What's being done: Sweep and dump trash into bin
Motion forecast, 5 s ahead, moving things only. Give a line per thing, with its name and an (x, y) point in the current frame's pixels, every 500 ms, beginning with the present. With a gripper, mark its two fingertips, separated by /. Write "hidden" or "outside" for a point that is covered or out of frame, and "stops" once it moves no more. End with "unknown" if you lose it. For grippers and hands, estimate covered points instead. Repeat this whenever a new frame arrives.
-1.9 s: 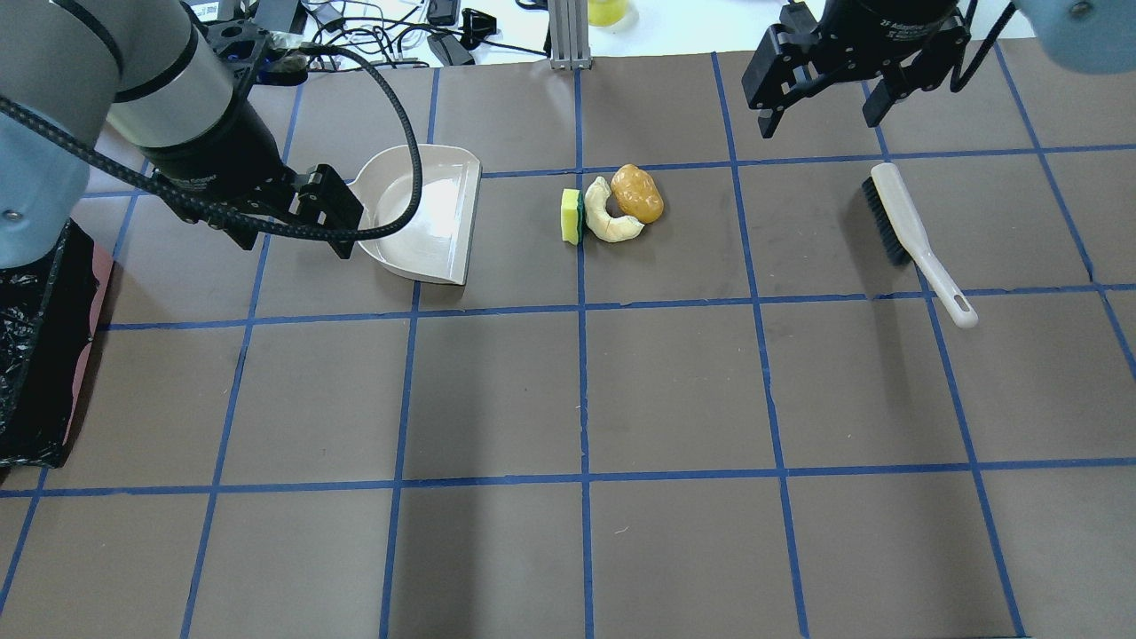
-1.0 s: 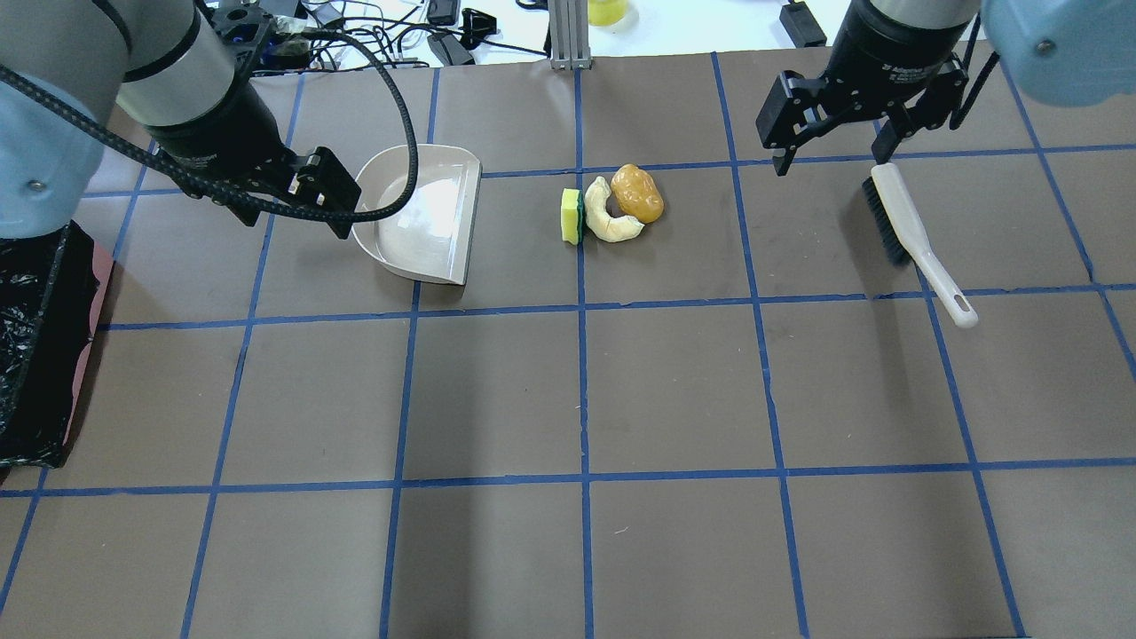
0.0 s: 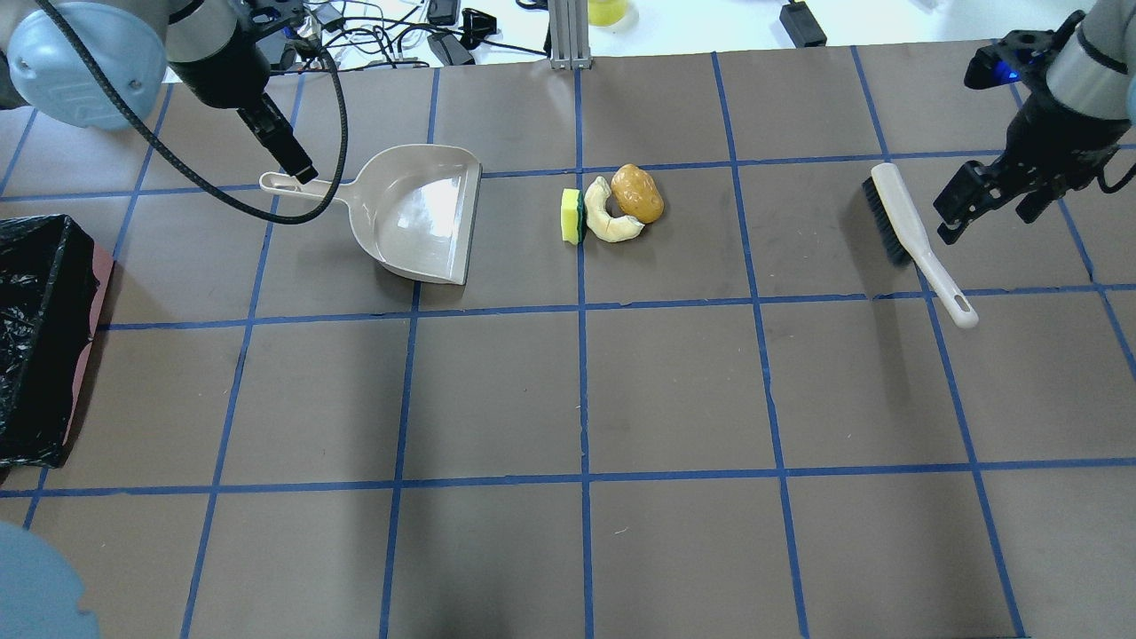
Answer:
white hand brush with black bristles: (911, 233) (911, 233) (911, 233) (909, 233) (906, 233) (903, 232) (897, 225) (890, 218) (894, 230) (899, 247) (896, 241)
robot's left gripper: (277, 132)/(311, 180) (297, 128)/(295, 180) (300, 149)/(287, 196) (297, 148)/(282, 195) (302, 150)/(288, 197) (305, 154)/(292, 200) (308, 159)/(294, 205) (309, 161)/(295, 207) (310, 168)/(298, 212) (304, 179)/(296, 208) (301, 184)/(296, 201)
robot's right gripper: (945, 237)/(1019, 219) (934, 278)/(1000, 260) (929, 294)/(992, 278) (928, 313)/(988, 298) (924, 322)/(977, 309) (943, 316)/(958, 313) (949, 300)/(956, 299) (932, 293)/(939, 291) (930, 303)/(939, 301) (914, 314)/(953, 307) (918, 315)/(947, 309)

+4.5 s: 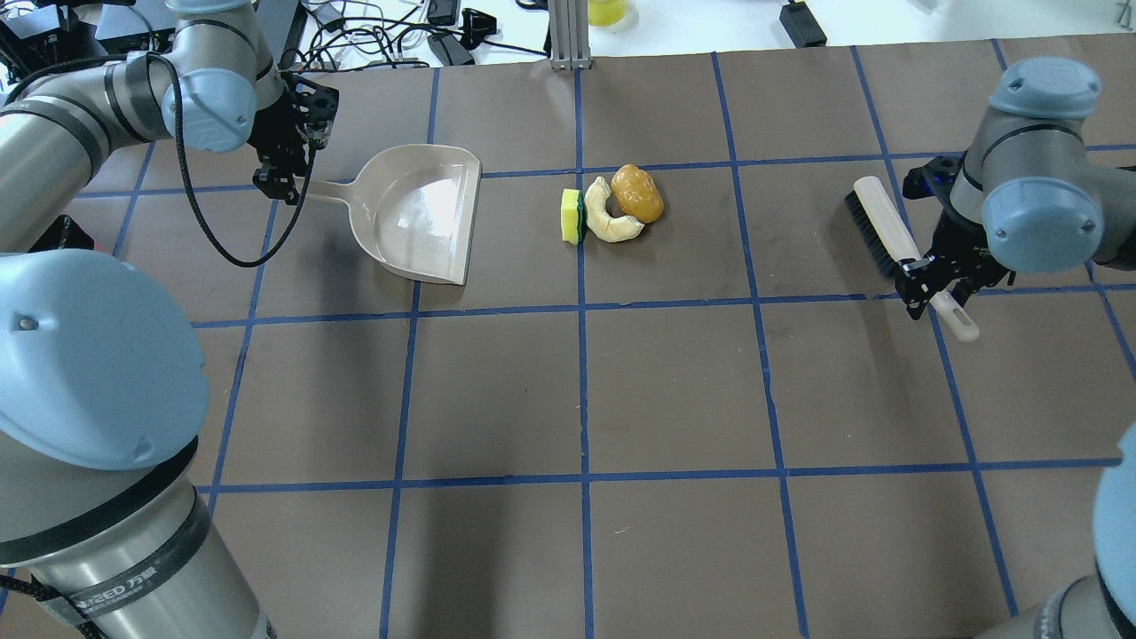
white hand brush with black bristles: (900, 249) (896, 240) (892, 231) (888, 222) (793, 217) (698, 213) (654, 222) (617, 230) (582, 236) (539, 238) (494, 238)
yellow and green sponge: (572, 215) (572, 215) (572, 215) (572, 215) (572, 215) (571, 215) (564, 217) (546, 220) (523, 221) (491, 220) hidden
pale curved croissant: (609, 215) (609, 215) (609, 215) (609, 215) (609, 215) (608, 215) (595, 212) (572, 208) (544, 202) hidden hidden
robot's right gripper: (913, 315)/(952, 307) (920, 314)/(945, 309) (928, 307)/(946, 303) (908, 294)/(928, 291) (795, 272)/(815, 269) (700, 276)/(718, 274) (648, 287)/(666, 286) (612, 298)/(630, 299) (570, 300)/(588, 304) (518, 301)/(536, 306) (471, 299)/(488, 306)

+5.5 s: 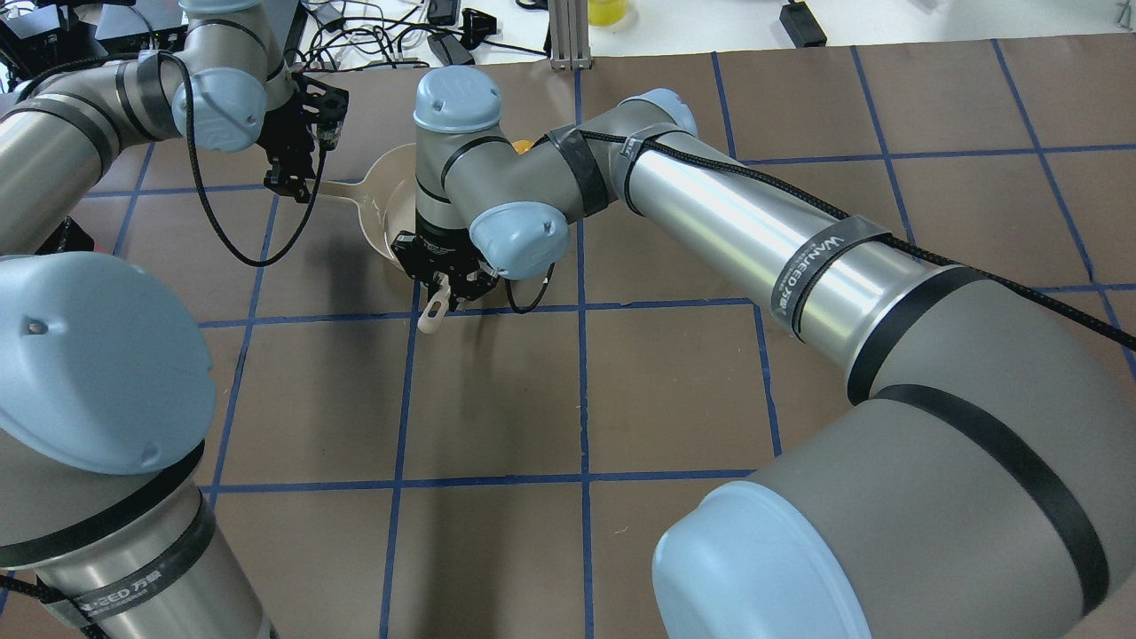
white hand brush with black bristles: (460, 240) (431, 232) (413, 226) (478, 208) (564, 173) (593, 167) (577, 174) (535, 199) (491, 217) (461, 225) (457, 225)
yellow and green sponge: hidden hidden hidden (415, 208) (415, 208) (412, 206) (411, 207) (401, 212) (398, 221) stops
pale curved croissant: hidden hidden hidden hidden (451, 195) (447, 193) (446, 193) (434, 198) (425, 211) (422, 220) hidden
golden-brown potato: (515, 169) hidden hidden hidden (515, 169) (515, 169) (510, 171) (490, 181) hidden hidden hidden
robot's right gripper: (435, 300)/(452, 307) (403, 288)/(420, 296) (369, 276)/(386, 286) (448, 267)/(466, 274) (557, 236)/(575, 239) (607, 237)/(625, 233) (599, 244)/(616, 238) (553, 269)/(569, 263) (503, 285)/(520, 281) (458, 289)/(476, 288) (448, 288)/(466, 287)

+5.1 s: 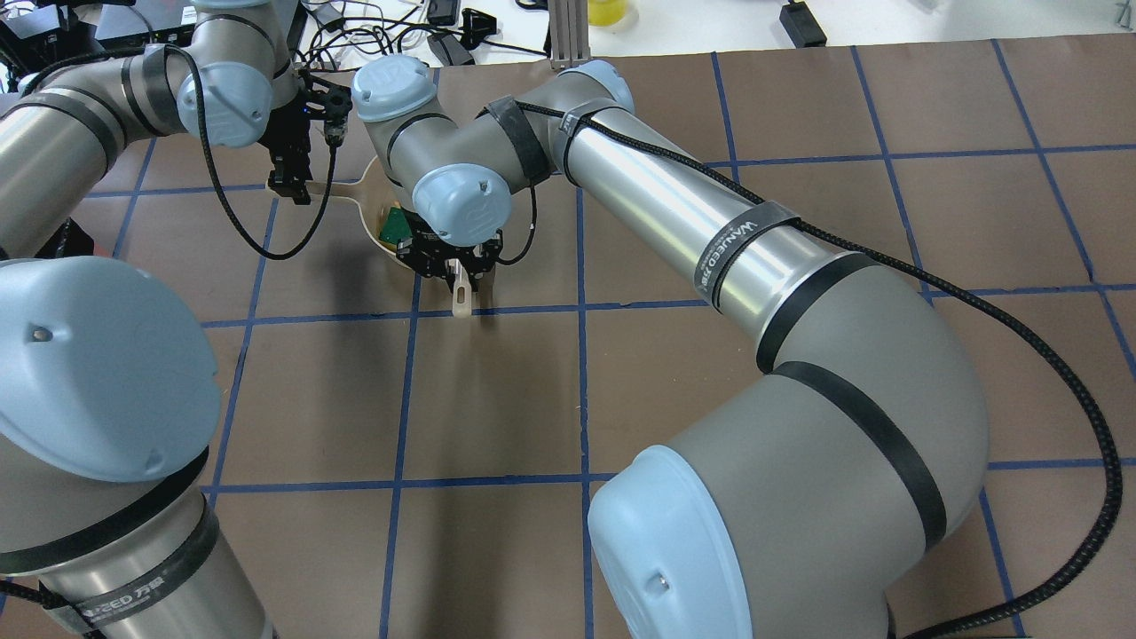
beige dustpan: (414, 202) (414, 201) (414, 198) (370, 193) (316, 187) (205, 212) (85, 256) (8, 290) (2, 286) hidden hidden
white hand brush with black bristles: (456, 225) (541, 194) (686, 149) (791, 160) (887, 185) (910, 199) (911, 209) stops
yellow and green sponge: (398, 227) (401, 228) (401, 224) (356, 221) (300, 219) (185, 243) (121, 257) hidden hidden hidden hidden
pale curved croissant: hidden (423, 221) (424, 220) (382, 216) (328, 210) (216, 236) (87, 278) (2, 311) hidden hidden hidden
golden-brown potato: hidden hidden (433, 165) (391, 158) (339, 150) (234, 171) (105, 211) (16, 245) hidden hidden hidden
robot's left gripper: (307, 189)/(304, 206) (309, 190)/(306, 206) (307, 190)/(305, 206) (276, 189)/(274, 206) (206, 188)/(203, 205) (94, 200)/(85, 219) outside outside outside outside outside
robot's right gripper: (456, 289)/(474, 287) (519, 260)/(537, 259) (674, 213)/(693, 213) (822, 214)/(841, 214) (904, 240)/(923, 240) (934, 267)/(954, 264) (929, 266)/(948, 264) (919, 277)/(938, 276) stops

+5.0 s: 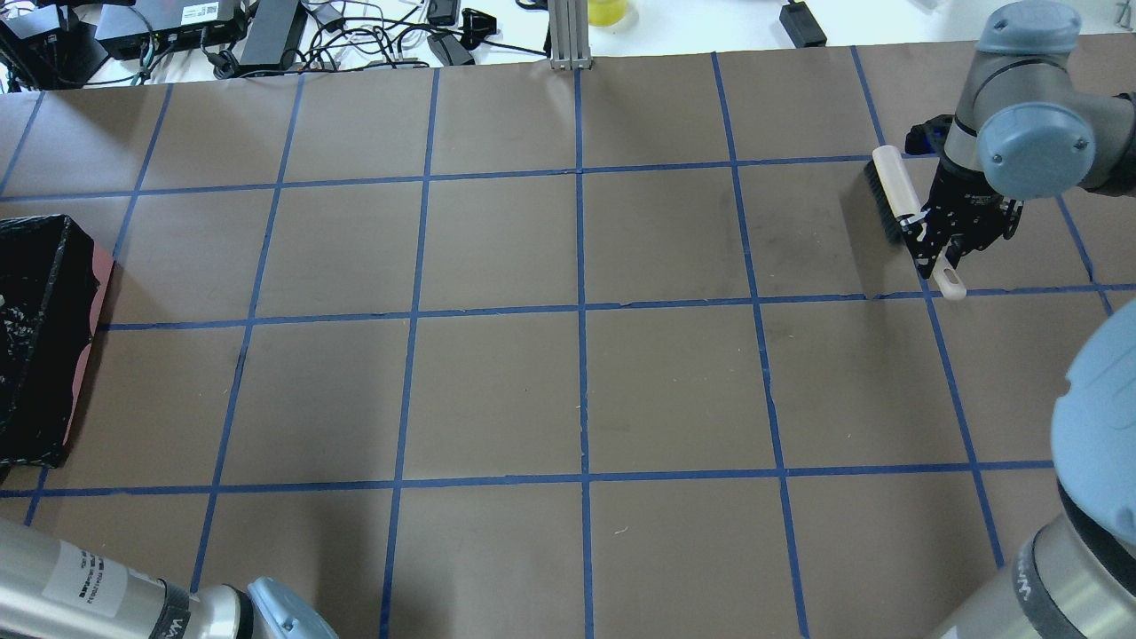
robot's right gripper: (925, 275)/(944, 273) (924, 278)/(943, 276) (919, 280)/(945, 277) (915, 276)/(949, 272) (921, 198)/(993, 190) (958, 135)/(1049, 129) (833, 136)/(928, 133) (785, 134)/(882, 134) (795, 169)/(895, 167) (797, 181)/(898, 176) (795, 181)/(895, 174)

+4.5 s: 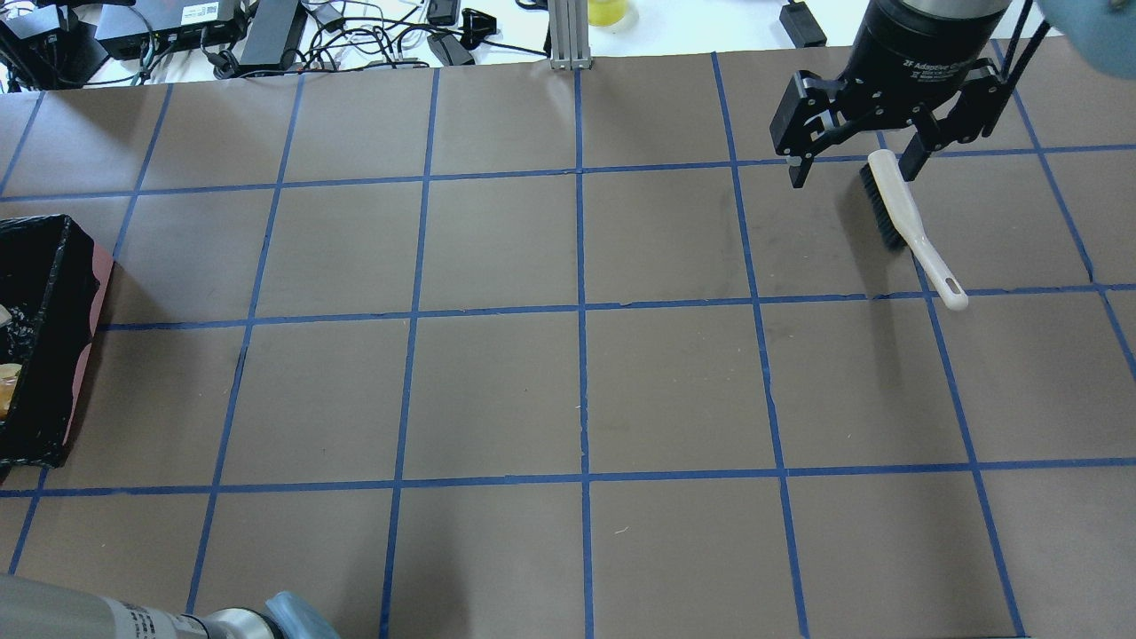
beige dustpan: hidden hidden (87, 199) (170, 183) (274, 162) (337, 180) (385, 202) (398, 215) (405, 220) stops
robot's left gripper: outside outside outside (51, 110)/(38, 133) (153, 133)/(146, 154) (241, 158)/(237, 177) (278, 178)/(273, 195) (293, 188)/(288, 204) (300, 191)/(294, 208) (303, 189)/(296, 211) (303, 157)/(293, 194)
robot's right gripper: (797, 181)/(898, 176) (794, 181)/(895, 174) (793, 178)/(893, 171) (793, 169)/(892, 161) stops

